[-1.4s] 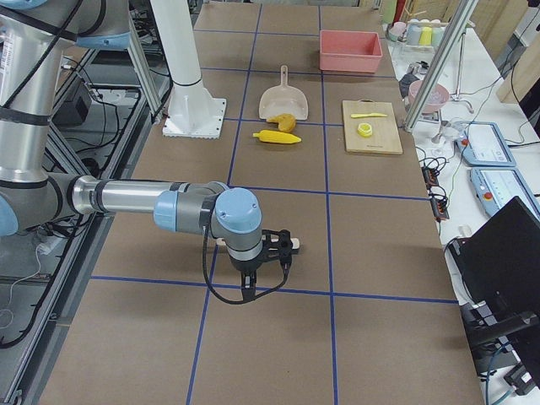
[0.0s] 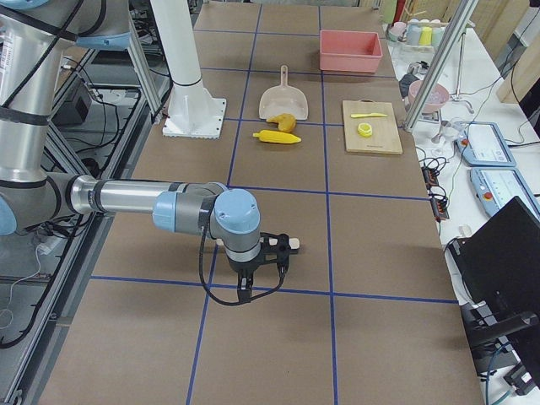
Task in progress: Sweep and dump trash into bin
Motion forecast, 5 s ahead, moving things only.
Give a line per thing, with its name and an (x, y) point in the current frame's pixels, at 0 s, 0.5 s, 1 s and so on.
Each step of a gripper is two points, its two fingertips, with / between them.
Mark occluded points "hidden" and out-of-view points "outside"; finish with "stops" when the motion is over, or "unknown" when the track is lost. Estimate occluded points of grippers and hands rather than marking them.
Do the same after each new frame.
beige hand brush with black bristles: (259, 246) (259, 246) (259, 246) (259, 246) (259, 246) (259, 246) (259, 245) (258, 245) (262, 226) (267, 204) (267, 181)
robot's left gripper: outside outside/(297, 6) (317, 19)/(308, 24) (319, 34)/(306, 37) (315, 45)/(299, 47) (313, 52)/(295, 53) (305, 61)/(287, 61) (301, 66)/(283, 66) (300, 72)/(283, 74) (293, 82)/(276, 83) (291, 85)/(274, 86)
robot's right gripper: (250, 264)/(248, 296) (255, 245)/(252, 274) (250, 229)/(248, 255) (247, 235)/(244, 260) (245, 236)/(243, 260) (240, 233)/(239, 256) (237, 235)/(236, 256) (234, 242)/(234, 250) (233, 236)/(233, 242) (245, 203)/(245, 209) (253, 170)/(253, 175)

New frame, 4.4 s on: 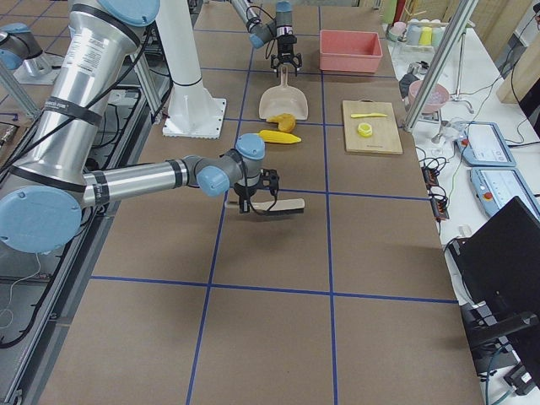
beige hand brush with black bristles: (267, 206) (267, 184) (267, 161) (267, 141) (268, 137) (269, 132) (270, 126) (272, 121) (273, 112) (273, 109) (273, 105)
yellow toy corn cob: (278, 137) (278, 136) (278, 136) (278, 136) (278, 133) (279, 131) (279, 127) (280, 122) (282, 116) (282, 113) (283, 110)
golden-brown toy food piece: (283, 121) (283, 121) (283, 121) (284, 121) (284, 121) (285, 120) (287, 117) (290, 113) (291, 107) (291, 105) (291, 102)
robot's left gripper: (294, 81)/(277, 82) (291, 85)/(274, 85) (290, 89)/(273, 89) (289, 91)/(272, 91) stops
robot's right gripper: (242, 207)/(243, 213) (253, 172)/(253, 178) (247, 149)/(246, 154) (243, 140)/(242, 144) (245, 136)/(244, 140) (247, 128)/(246, 132) (248, 122)/(247, 126) (250, 117)/(249, 121) (253, 109)/(252, 113) (254, 101)/(253, 105) (253, 102)/(252, 106)

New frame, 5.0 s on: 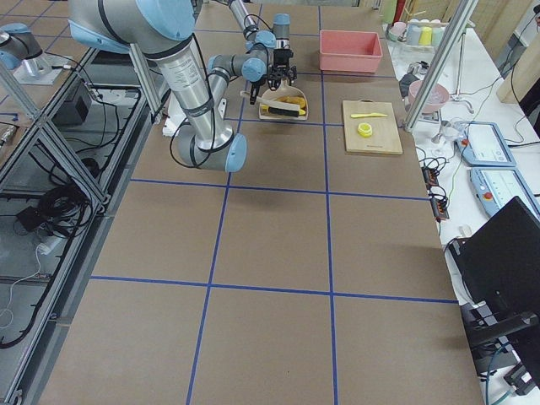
beige hand brush with black bristles: (273, 105) (275, 108) (276, 111) (279, 134) (283, 166) (283, 198) (278, 223) (275, 228) (273, 230) (270, 231) (266, 233)
beige dustpan: (283, 100) (283, 100) (283, 100) (283, 100) (283, 100) (284, 100) (286, 100) (293, 94) (309, 84) (324, 72) (341, 51)
yellow toy corn cob: (283, 110) (283, 109) (283, 107) (283, 107) (283, 108) (284, 108) (285, 108) (293, 101) (310, 89) (326, 76) (346, 51)
golden-brown toy food piece: (291, 102) (291, 101) (290, 101) (290, 100) (290, 100) (289, 100) (290, 100) (297, 94) (312, 81) (328, 67) (346, 46)
robot's left gripper: (288, 93)/(271, 93) (288, 93)/(271, 93) (288, 93)/(271, 93) (288, 93)/(271, 93) (287, 94)/(271, 94) (287, 94)/(271, 94) (284, 96)/(275, 96) (286, 93)/(280, 93) (292, 86)/(286, 87) (315, 69)/(309, 72) (331, 53)/(329, 54)
robot's right gripper: (253, 102)/(252, 106) (253, 100)/(252, 104) (255, 106)/(254, 110) (256, 122)/(255, 126) (259, 157)/(258, 162) (259, 196)/(258, 202) (253, 220)/(252, 226) (249, 222)/(248, 228) (247, 225)/(246, 231) (246, 227)/(245, 233) (247, 223)/(245, 237)

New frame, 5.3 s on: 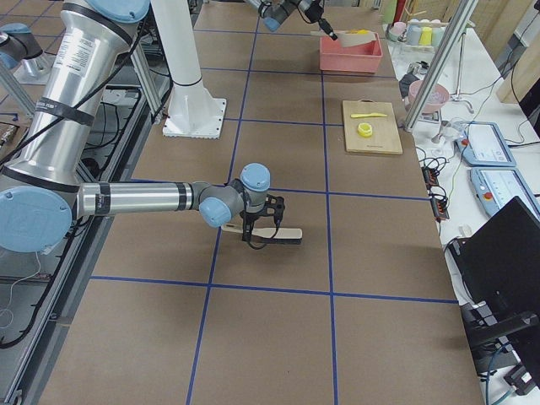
beige dustpan: (351, 38) (347, 30) (343, 23) (342, 21) (342, 19) (340, 24) (338, 30) (335, 37) (318, 52) (302, 68) (293, 80)
yellow toy corn cob: (359, 35) (354, 32) (350, 33) (350, 42) (349, 51) stops
golden-brown toy food piece: (358, 33) (353, 29) (350, 29) (351, 38) (352, 46) stops
robot's left gripper: (334, 45)/(333, 45) (330, 32)/(331, 31) (322, 28)/(325, 25) (321, 21)/(325, 18) (319, 20)/(323, 17) (322, 18)/(323, 15) (325, 23)/(322, 22) (321, 37)/(316, 38) (315, 49)/(309, 50) (301, 62)/(295, 63) (294, 78)/(287, 78)
robot's right gripper: (249, 217)/(246, 239) (253, 224)/(248, 248) (252, 249)/(247, 277) (250, 261)/(246, 291) (251, 267)/(247, 297) stops

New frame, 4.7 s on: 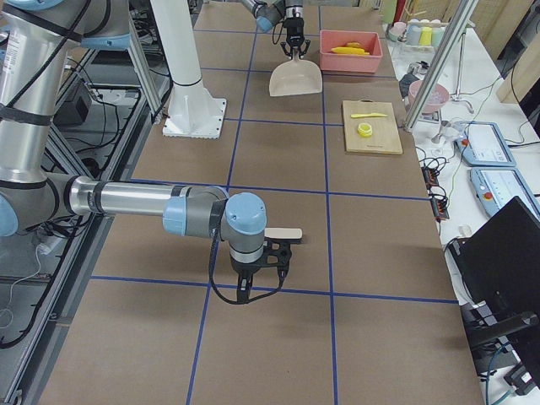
beige dustpan: (295, 75) (290, 85) (289, 88) (287, 90) (283, 91) (281, 93) (282, 95) stops
robot's left gripper: (297, 70)/(291, 70) (292, 79)/(286, 79) (291, 82)/(285, 82) (289, 84)/(283, 83) (287, 86)/(281, 86) (285, 88)/(279, 87) (286, 90)/(280, 89) (287, 91)/(281, 91) (287, 92)/(281, 91) (292, 91)/(278, 89) (296, 83)/(279, 82)

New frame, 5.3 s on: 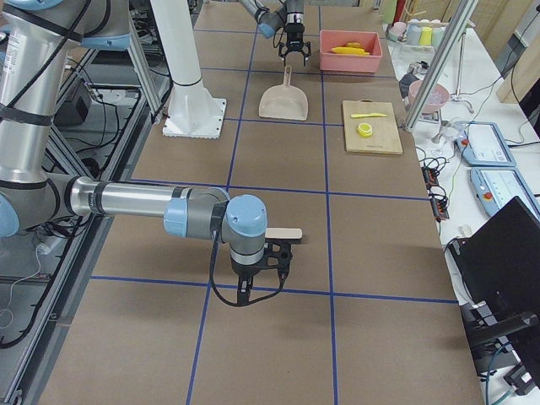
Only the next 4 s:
robot's left gripper: (302, 71)/(284, 72) (331, 51)/(315, 58) (338, 33)/(325, 42) (325, 15)/(314, 21) (311, 7)/(304, 12) (301, 8)/(297, 13) (294, 8)/(292, 14) (293, 1)/(292, 7) outside/(296, 4)

